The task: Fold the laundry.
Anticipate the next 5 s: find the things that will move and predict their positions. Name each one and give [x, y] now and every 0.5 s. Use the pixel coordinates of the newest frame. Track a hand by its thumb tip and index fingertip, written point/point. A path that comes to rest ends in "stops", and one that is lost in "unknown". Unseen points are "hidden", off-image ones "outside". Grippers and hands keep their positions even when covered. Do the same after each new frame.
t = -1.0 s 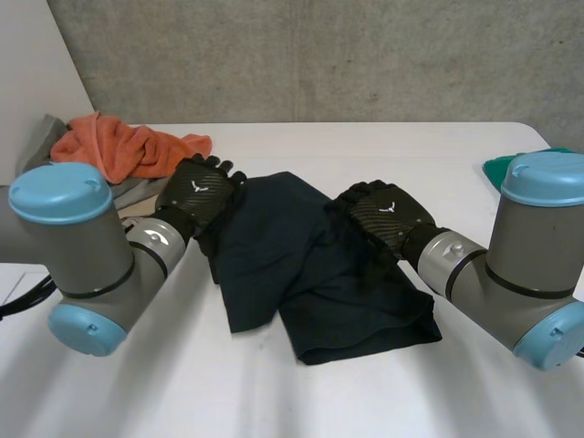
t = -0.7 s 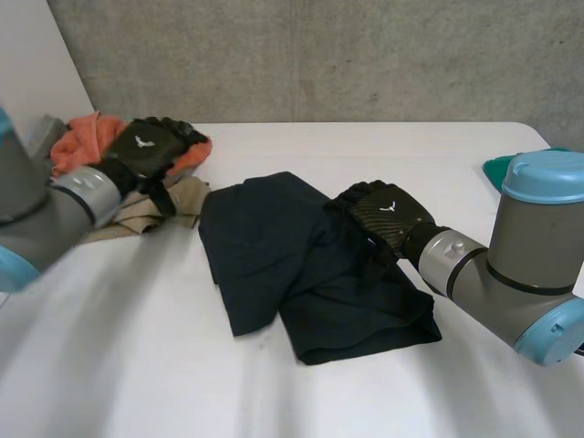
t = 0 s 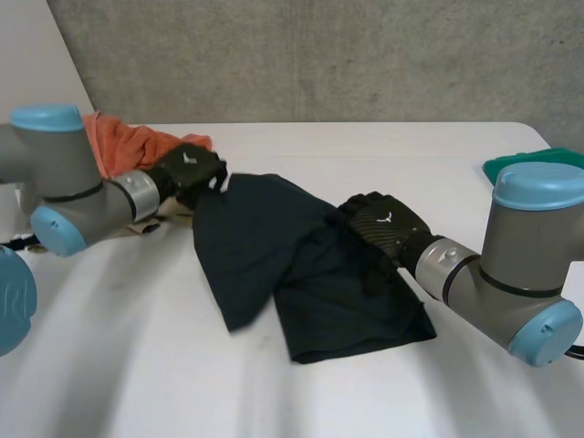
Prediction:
dark navy shorts: [306, 266] [214, 96] [290, 253] [289, 253] [287, 254] [280, 251] [269, 96] [294, 210] [308, 248] stops
left robot hand: [203, 203]/[219, 188] [239, 32]/[265, 11] [262, 217]/[316, 170] [237, 296]/[294, 210] [213, 374]/[273, 251] [208, 297]/[230, 269] outside [164, 41]/[173, 23] [190, 96]/[198, 2] [195, 354]/[229, 287] [213, 374]/[249, 294]
right robot hand: [370, 290]/[328, 219] [409, 228]/[387, 148] [423, 224]/[390, 147] [417, 272]/[379, 199] [410, 320]/[368, 251] [388, 286]/[367, 260] [516, 33]/[511, 14] [424, 78]/[413, 52] [409, 119]/[401, 26] [440, 307]/[396, 246] [432, 316]/[393, 265]

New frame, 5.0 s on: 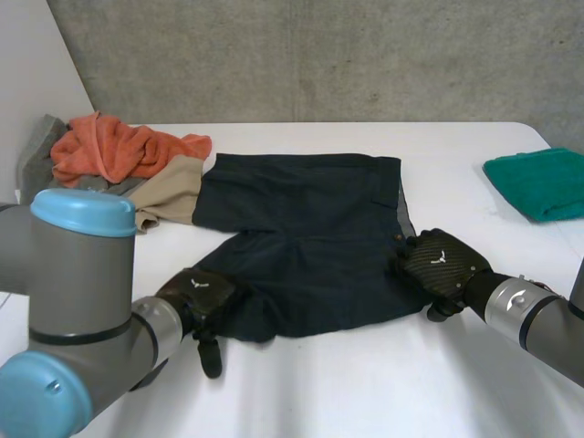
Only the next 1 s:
dark navy shorts: [308, 245] [308, 239] [342, 304]
left robot hand: [213, 374]/[249, 294] [224, 303]/[241, 276] [219, 391]/[255, 351]
right robot hand: [432, 316]/[393, 265] [420, 289]/[398, 263] [474, 367]/[435, 339]

